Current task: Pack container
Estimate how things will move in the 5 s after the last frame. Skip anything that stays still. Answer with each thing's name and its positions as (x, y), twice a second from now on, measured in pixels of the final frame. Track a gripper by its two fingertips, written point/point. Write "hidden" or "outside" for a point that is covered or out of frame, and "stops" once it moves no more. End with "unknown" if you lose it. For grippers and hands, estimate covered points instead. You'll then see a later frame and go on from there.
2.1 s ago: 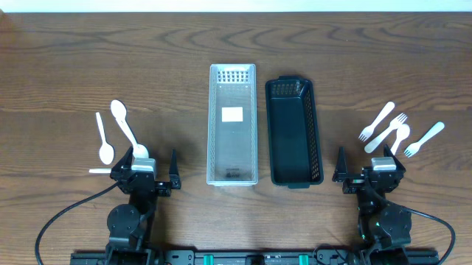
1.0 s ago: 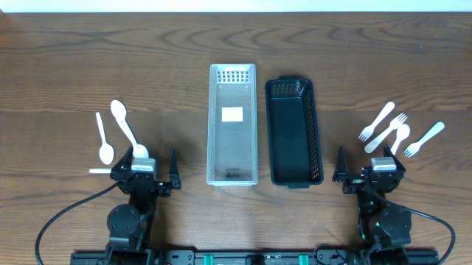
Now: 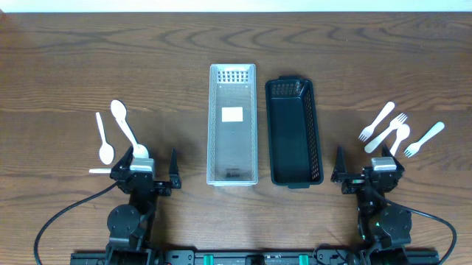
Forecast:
robot's left gripper: (132, 148)/(172, 150) (122, 109)/(165, 109) (139, 102)/(177, 101) (157, 112)/(173, 111) (170, 122)/(173, 122) (202, 133)/(203, 133) (208, 135)/(209, 135) (189, 120)/(205, 123) (138, 101)/(179, 100) (88, 113)/(129, 98) (89, 114)/(129, 98)
robot's right gripper: (340, 147)/(381, 146) (359, 117)/(403, 119) (344, 95)/(381, 96) (344, 110)/(356, 111) (318, 123)/(329, 122) (313, 123)/(325, 123) (311, 123)/(324, 123) (310, 122)/(331, 123) (365, 87)/(396, 102) (363, 108)/(389, 127) (357, 115)/(382, 132)

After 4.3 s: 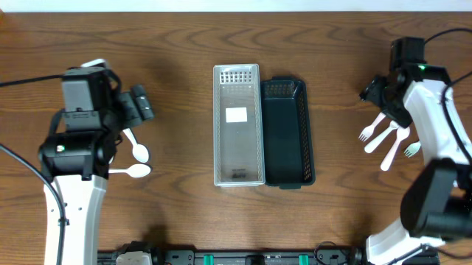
white plastic fork: (377, 121) (377, 121) (376, 121) (375, 120) (374, 118) (373, 117) (370, 115) (367, 109) (363, 102) (333, 89) (285, 116)
robot's left gripper: (97, 107)/(138, 94) (89, 114)/(129, 98) stops
robot's right gripper: (370, 100)/(396, 119) (361, 110)/(386, 129) (353, 113)/(378, 129) (358, 118)/(371, 126) (362, 120)/(367, 123) (360, 119)/(369, 124) (362, 116)/(369, 121) (365, 118)/(367, 119) (364, 120)/(366, 121) (328, 78)/(331, 79) (282, 122)/(284, 122)

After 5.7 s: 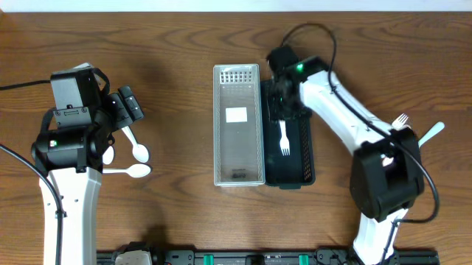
white plastic fork: (389, 135) (389, 135) (389, 135) (389, 135) (388, 134) (387, 134) (379, 124) (366, 108) (333, 104) (293, 120) (291, 131)
robot's right gripper: (276, 113)/(292, 112) (394, 72)/(409, 84) (390, 124)/(402, 135) (380, 133)/(391, 144) (380, 129)/(392, 140) (383, 130)/(391, 137) (386, 132)/(389, 135) (380, 132)/(382, 134) (319, 81)/(322, 81) (291, 128)/(293, 128) (279, 117)/(291, 117)

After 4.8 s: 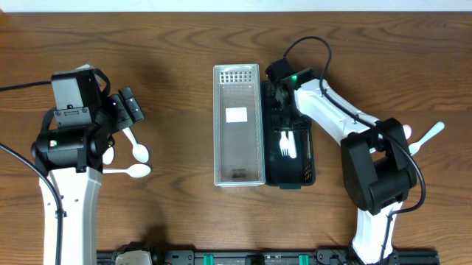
white plastic spoon: (396, 146) (396, 146) (396, 146) (396, 146) (396, 146) (396, 146) (396, 146) (394, 146) (392, 152) (358, 92) (282, 116)
robot's right gripper: (281, 128)/(292, 128) (308, 68)/(325, 71) (416, 88)/(439, 103) (396, 130)/(417, 145) (395, 126)/(415, 140) (392, 125)/(413, 139) (392, 126)/(412, 139) (397, 129)/(407, 136) (395, 136)/(403, 141) (352, 71)/(363, 74) (277, 102)/(288, 103)

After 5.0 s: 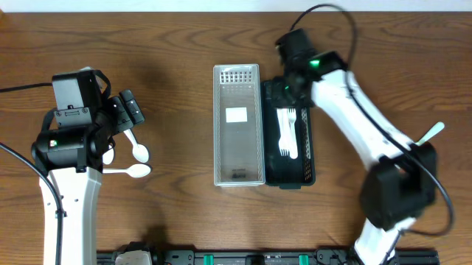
white plastic spoon: (282, 116) (277, 138) (274, 141) stops
mint green plastic fork: (424, 139) (424, 139) (424, 139) (424, 139) (424, 139) (424, 139) (424, 139) (424, 139) (416, 126) (409, 112) (404, 104)
robot's right gripper: (277, 102)/(288, 103) (272, 114)/(288, 114) (328, 41)/(353, 49) (441, 91)/(460, 111) (428, 133)/(443, 153) (427, 135)/(442, 154) (418, 137)/(433, 155) (417, 138)/(430, 153) (423, 144)/(425, 146) (416, 144)/(418, 146) (351, 63)/(354, 63)

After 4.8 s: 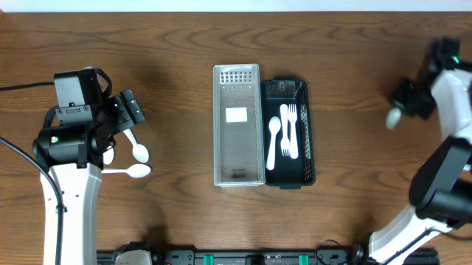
mint green plastic fork: (404, 104) hidden hidden (281, 130) stops
robot's left gripper: (91, 118)/(131, 103) (91, 118)/(131, 103) (92, 119)/(131, 104) (91, 119)/(131, 104) (84, 117)/(125, 104) (83, 125)/(117, 106) (80, 139)/(111, 116) (76, 148)/(107, 131) (85, 150)/(116, 139) (92, 147)/(109, 141) (96, 145)/(105, 142)
robot's right gripper: (394, 99)/(396, 101) (292, 78)/(294, 78) (286, 127)/(288, 127) (279, 124)/(293, 125) (313, 41)/(338, 46) (360, 44)/(387, 53) (369, 45)/(399, 53) (370, 45)/(400, 53) stops

